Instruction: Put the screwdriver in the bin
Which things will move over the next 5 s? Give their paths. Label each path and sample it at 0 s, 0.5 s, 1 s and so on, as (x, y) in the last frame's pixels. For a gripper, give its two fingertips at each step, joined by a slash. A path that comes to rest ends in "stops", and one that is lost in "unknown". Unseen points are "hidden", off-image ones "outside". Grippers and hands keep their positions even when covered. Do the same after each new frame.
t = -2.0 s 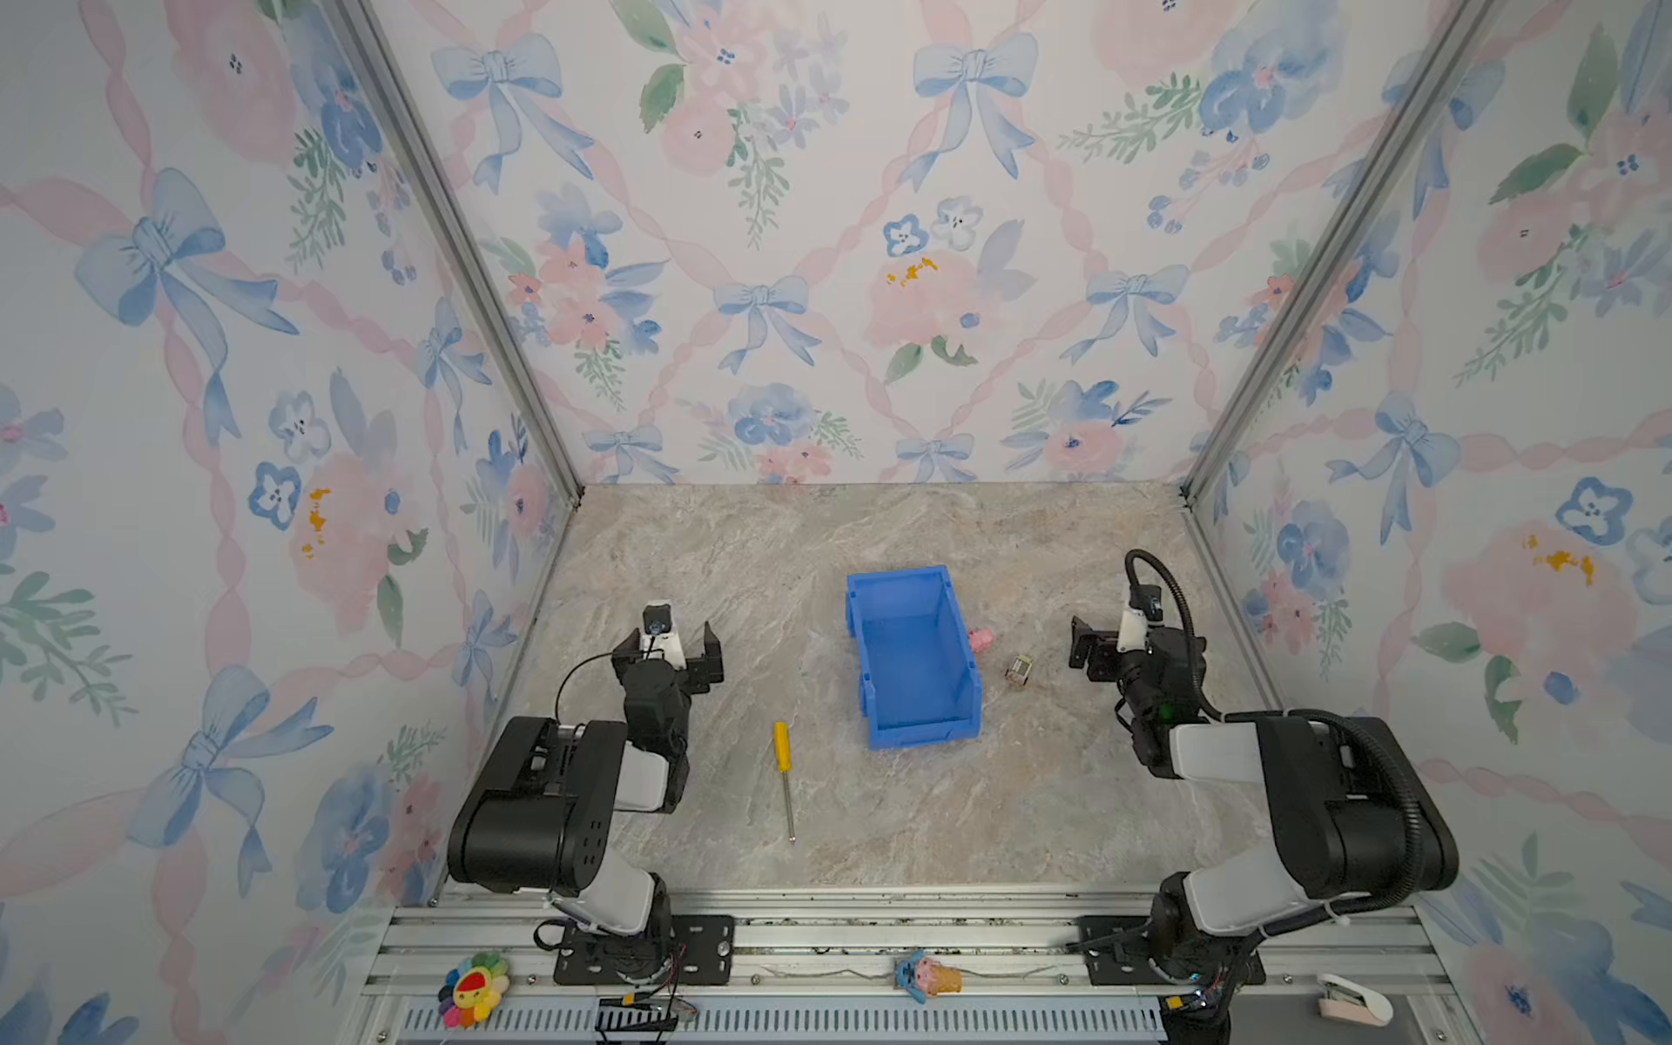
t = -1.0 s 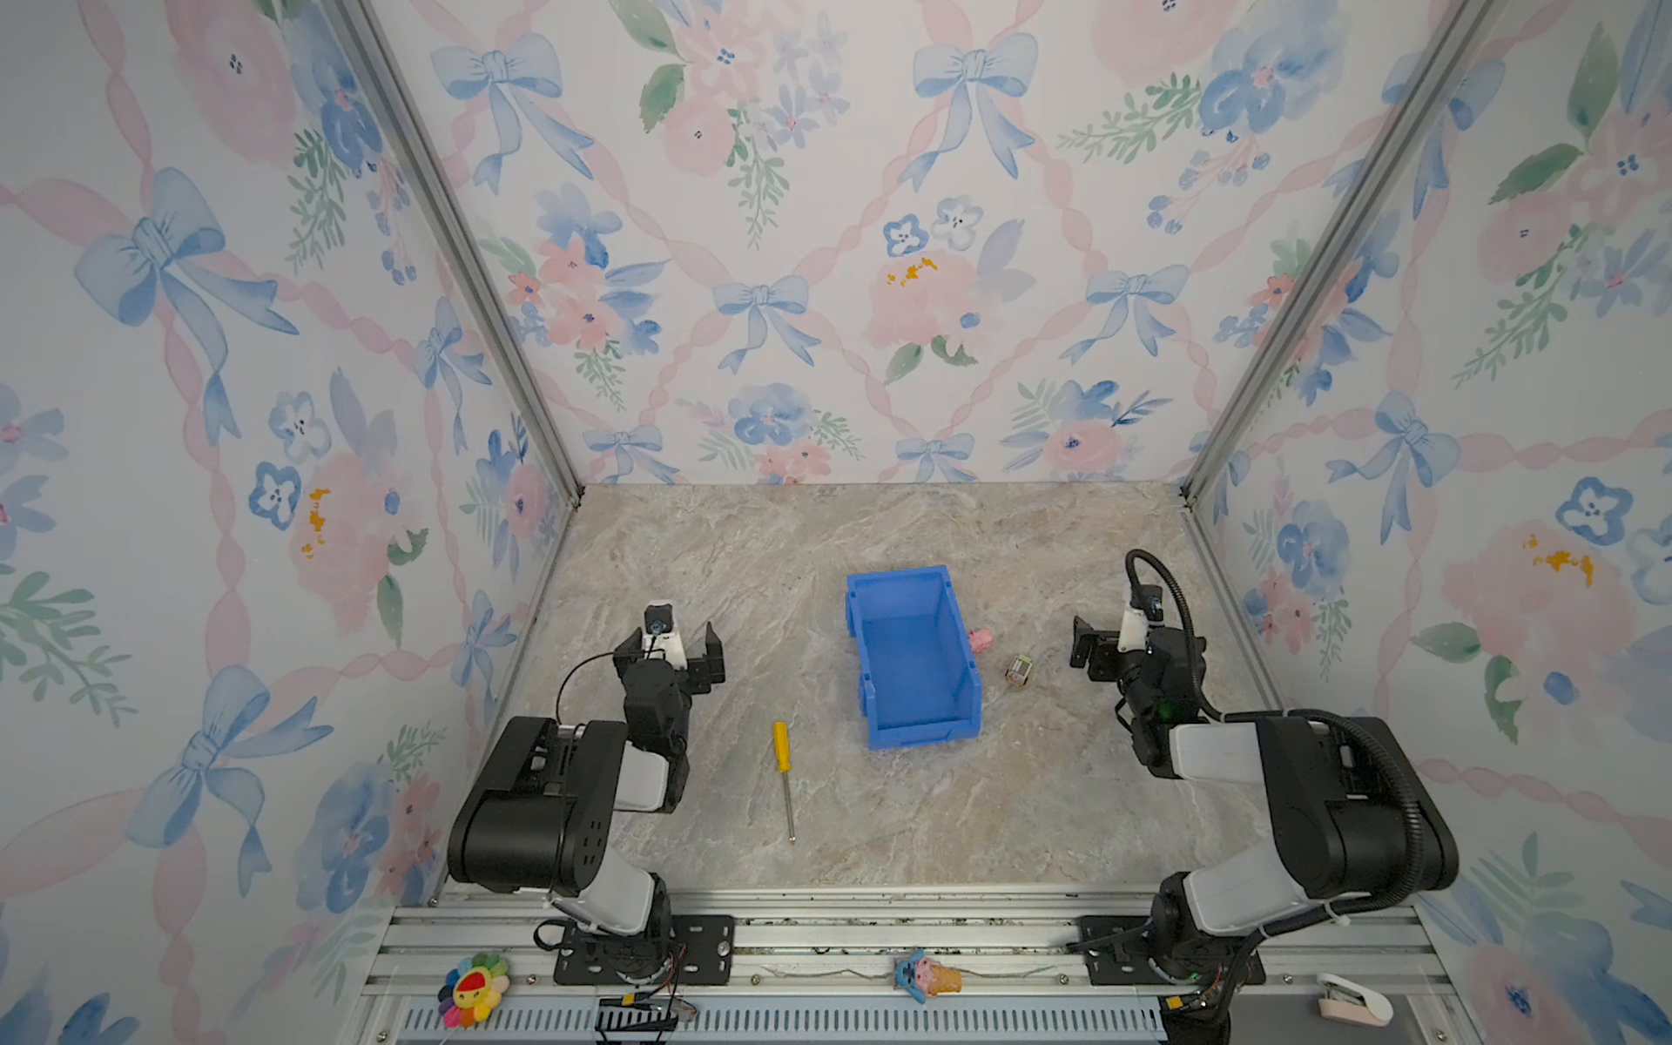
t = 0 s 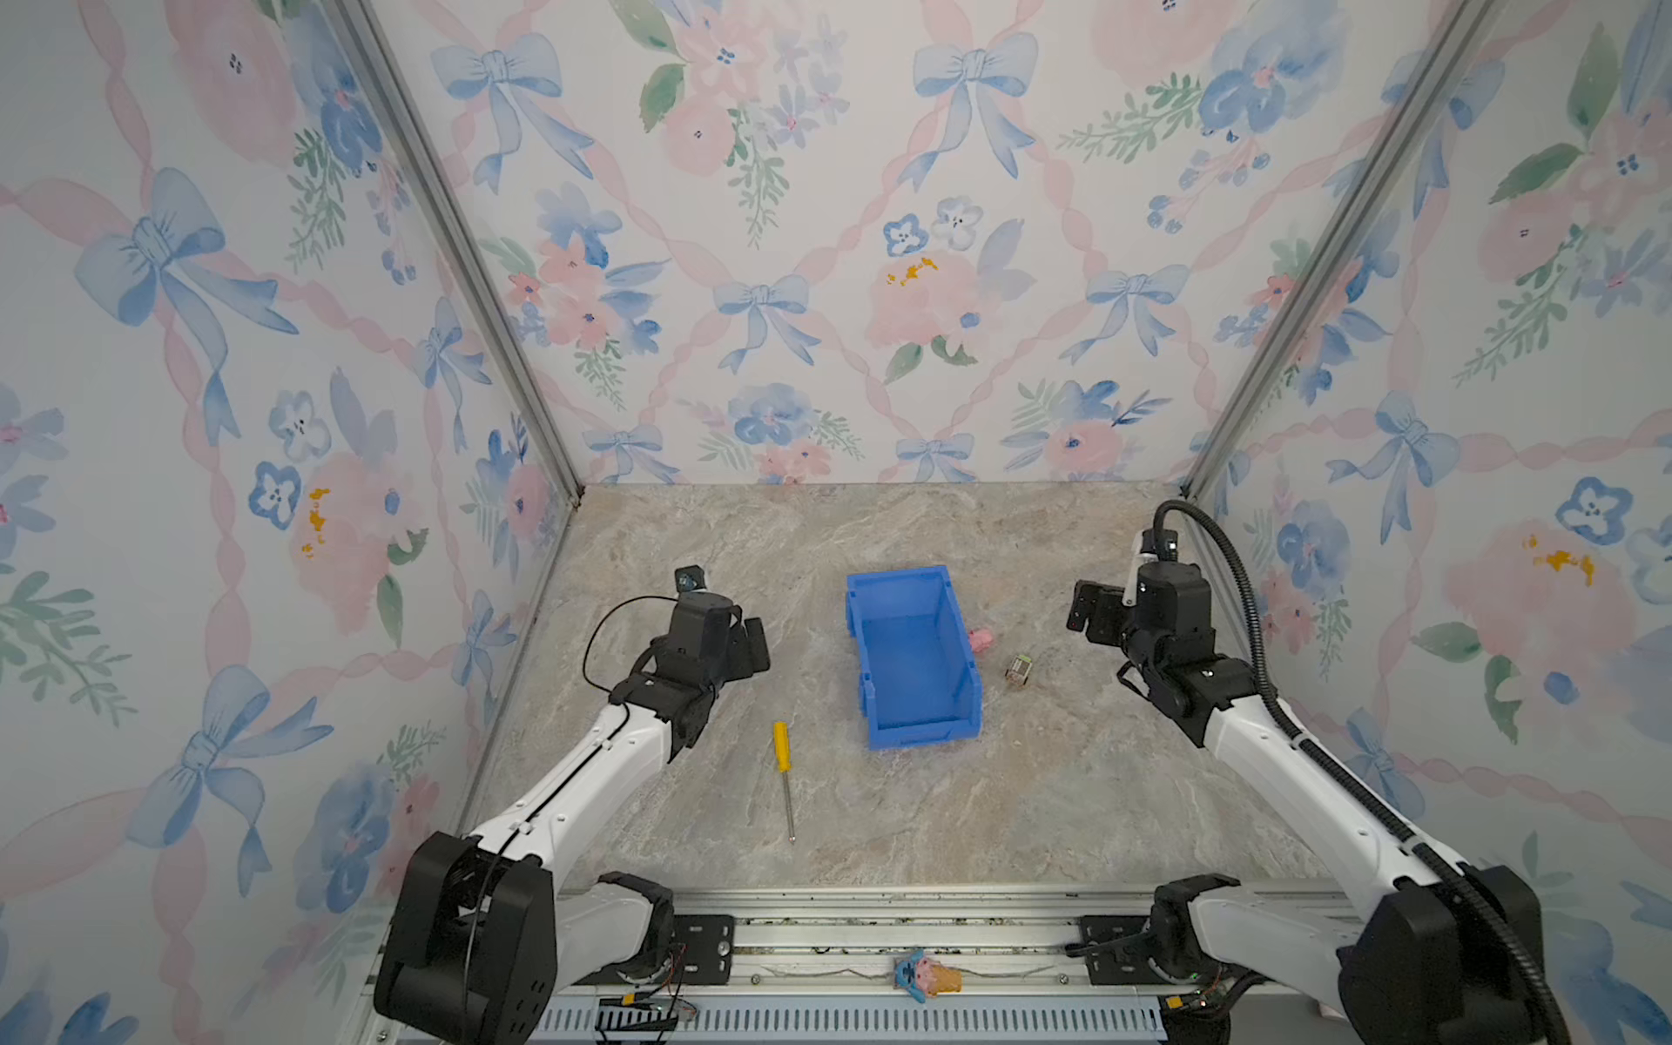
yellow-handled screwdriver: (784, 773) (784, 773) (784, 773) (785, 773) (790, 773) (798, 773) (805, 760) (841, 698) (927, 658) stops
robot's left gripper: (689, 644)/(755, 630) (739, 728)/(804, 713) (747, 755)/(803, 745) (756, 746)/(798, 738) (770, 738)/(787, 734) (786, 739)/(792, 738) (794, 719)/(800, 717) (831, 647)/(837, 645) (919, 616)/(925, 615) (924, 629)/(930, 628) (923, 633)/(928, 631)
robot's right gripper: (1076, 587)/(1145, 597) (1035, 651)/(1106, 652) (1030, 675)/(1100, 668) (1020, 676)/(1089, 666) (1017, 676)/(1087, 666) (1023, 670)/(1094, 661) (1036, 663)/(1109, 656) (1046, 655)/(1120, 651) (1061, 646)/(1137, 645) (1091, 646)/(1170, 650) (1093, 648)/(1172, 652)

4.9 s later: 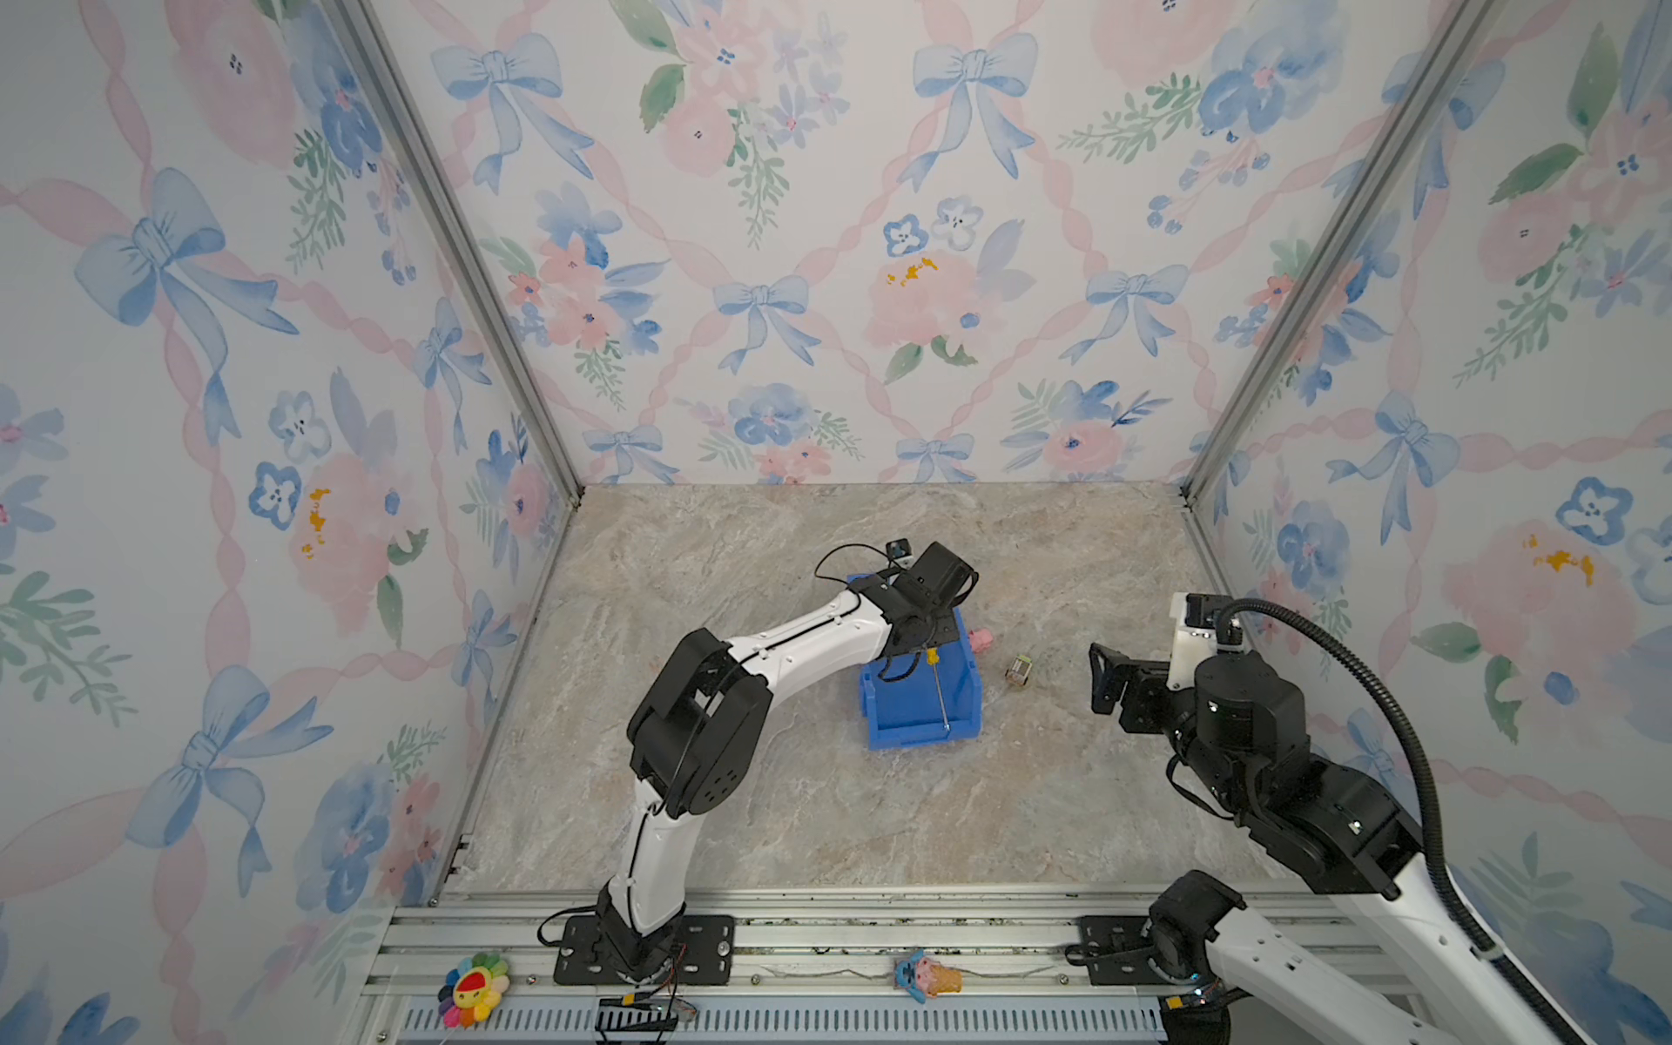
robot's left gripper: (924, 628)/(929, 626) (921, 628)/(926, 627) (911, 631)/(921, 627) (902, 632)/(936, 621) (914, 620)/(963, 611) (918, 607)/(973, 599) (882, 602)/(952, 599) (762, 627)/(832, 616) (683, 643)/(753, 631) (651, 655)/(720, 646) (639, 650)/(707, 641)
robot's right gripper: (1092, 648)/(1170, 651) (1096, 651)/(1174, 655) (1081, 653)/(1159, 655) (1071, 644)/(1149, 645) (1113, 630)/(1193, 646) (1110, 629)/(1187, 646) (1128, 635)/(1205, 655) (1132, 655)/(1207, 678) (1107, 664)/(1182, 672) (1104, 670)/(1173, 677) (1083, 635)/(1148, 638)

